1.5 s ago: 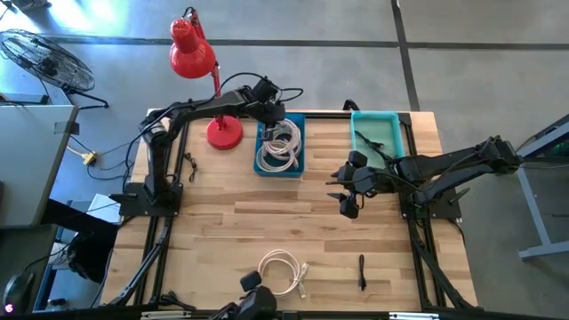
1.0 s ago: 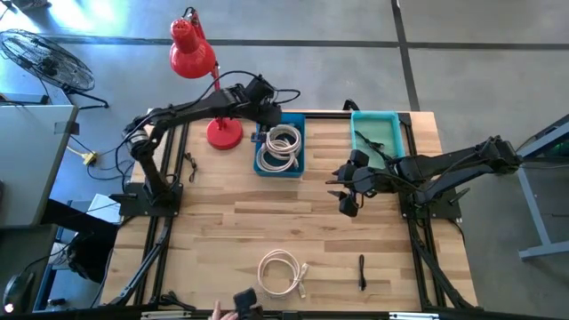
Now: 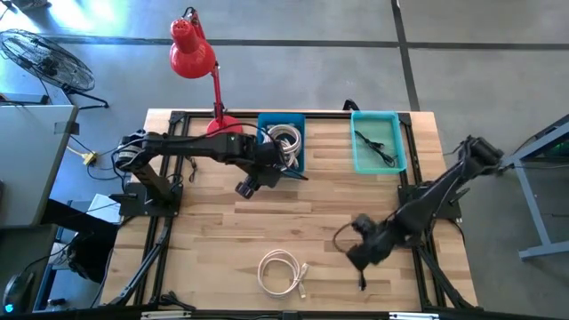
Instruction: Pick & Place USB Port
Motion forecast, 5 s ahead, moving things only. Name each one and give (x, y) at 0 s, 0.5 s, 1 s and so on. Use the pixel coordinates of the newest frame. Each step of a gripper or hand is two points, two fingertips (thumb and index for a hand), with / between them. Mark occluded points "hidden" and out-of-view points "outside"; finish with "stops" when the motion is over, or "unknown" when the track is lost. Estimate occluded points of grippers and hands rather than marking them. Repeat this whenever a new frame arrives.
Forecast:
small black USB cable: (362, 272) (362, 272) (362, 272) hidden hidden hidden (369, 156) stops
robot's left gripper: (273, 172)/(265, 183) (272, 174)/(265, 185) (270, 180)/(262, 191) (270, 187)/(262, 197) (262, 212)/(252, 222) (261, 215)/(251, 225) (263, 206)/(254, 216) (229, 178)/(224, 190) (214, 197)/(207, 209) (209, 203)/(203, 215) (209, 205)/(202, 217)
robot's right gripper: (353, 255)/(364, 245) (356, 278)/(369, 269) (361, 269)/(369, 262) (361, 244)/(361, 244) (364, 180)/(364, 180) (374, 149)/(376, 148) (364, 149)/(374, 141) (324, 190)/(324, 179) (303, 227)/(301, 215) (297, 262)/(294, 250) (289, 268)/(286, 256)

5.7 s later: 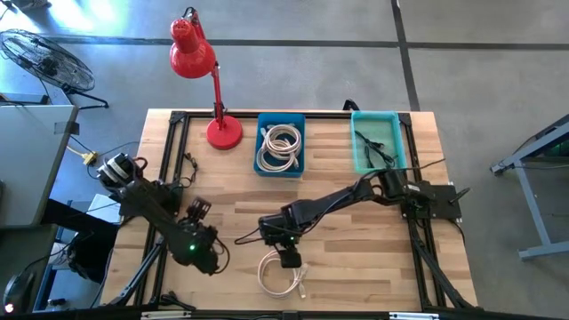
coiled white USB cable: (282, 273) (283, 255) (284, 237) (283, 230) (280, 236) (282, 238) (283, 239) (283, 239) (273, 229) (274, 189) (282, 128)
robot's left gripper: (196, 210)/(189, 221) (207, 210)/(202, 221) (225, 227)/(219, 239) (242, 214)/(238, 222) (254, 213)/(250, 212) (255, 221)/(253, 219) (268, 241)/(264, 239) (279, 229)/(278, 229) (274, 219)/(274, 219) (285, 160)/(285, 160) (276, 105)/(276, 105)
robot's right gripper: (285, 260)/(284, 248) (281, 234)/(281, 233) (283, 212)/(283, 212) (287, 208)/(287, 207) (284, 211)/(284, 211) (284, 213)/(284, 213) (284, 214)/(284, 214) (284, 217)/(285, 216) (294, 206)/(296, 200) (330, 167)/(333, 163) (337, 168)/(339, 164)

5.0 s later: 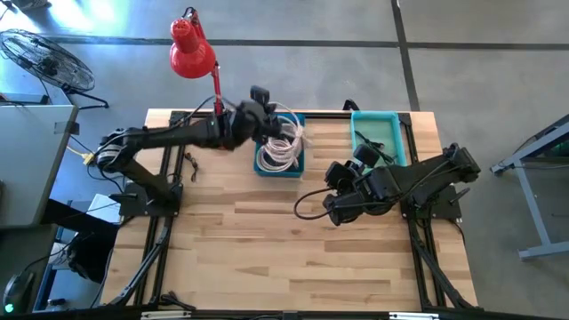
coiled white USB cable: (282, 128) (279, 131) (276, 135) (276, 142) (274, 148) (274, 149) (269, 149) (268, 147) (270, 142) (266, 142) (265, 141)
robot's left gripper: (276, 105)/(276, 105) (282, 107)/(282, 108) (286, 94)/(286, 101) (290, 93)/(288, 107) (287, 107)/(281, 121) (283, 121)/(277, 135) (284, 127)/(280, 140) (279, 113)/(279, 125) (283, 116)/(280, 130) (281, 112)/(277, 126) (284, 100)/(278, 115)

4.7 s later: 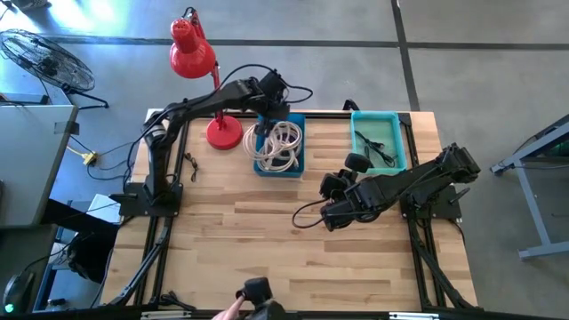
coiled white USB cable: (265, 141) (265, 141) (265, 141) (265, 141) (265, 141) (269, 139) (277, 140) (280, 145) stops
human hand: (245, 312)/(243, 297) (240, 317)/(235, 307) outside outside outside outside outside outside outside outside outside
robot's left gripper: (282, 109)/(277, 124) (282, 91)/(277, 106) (256, 104)/(252, 122) (230, 126)/(229, 142) (235, 139)/(237, 152) (248, 136)/(250, 149) (266, 131)/(266, 146) (259, 145)/(257, 159) (257, 157)/(255, 170) (246, 145)/(244, 159) (229, 127)/(227, 146)
robot's right gripper: (334, 176)/(335, 172) (333, 176)/(335, 173) (339, 174)/(340, 170) (339, 175)/(340, 171) (338, 182)/(339, 178) (336, 182)/(338, 178) (336, 182)/(338, 178) (336, 184)/(338, 180) (336, 184)/(338, 180) (343, 180)/(344, 176) (361, 167)/(363, 163)

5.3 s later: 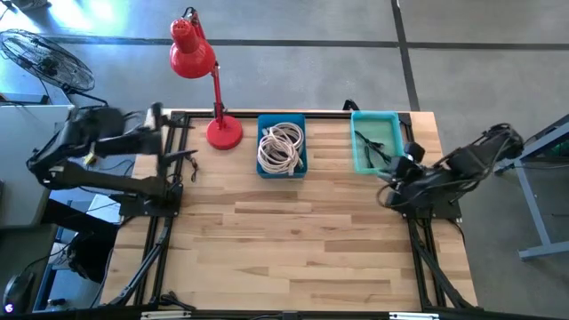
robot's left gripper: (199, 126)/(200, 148) (201, 159)/(203, 178) (218, 173)/(217, 190) (225, 185)/(223, 201) (225, 188)/(221, 205) (226, 171)/(227, 188) stops
robot's right gripper: (378, 173)/(380, 169) (374, 199)/(372, 195) (373, 207)/(371, 203) (363, 205)/(362, 200) (359, 192)/(358, 188) (356, 187)/(355, 183) (356, 178)/(355, 174) (358, 176)/(357, 173) (358, 177)/(357, 173) (357, 178)/(357, 174) (357, 170)/(357, 168)

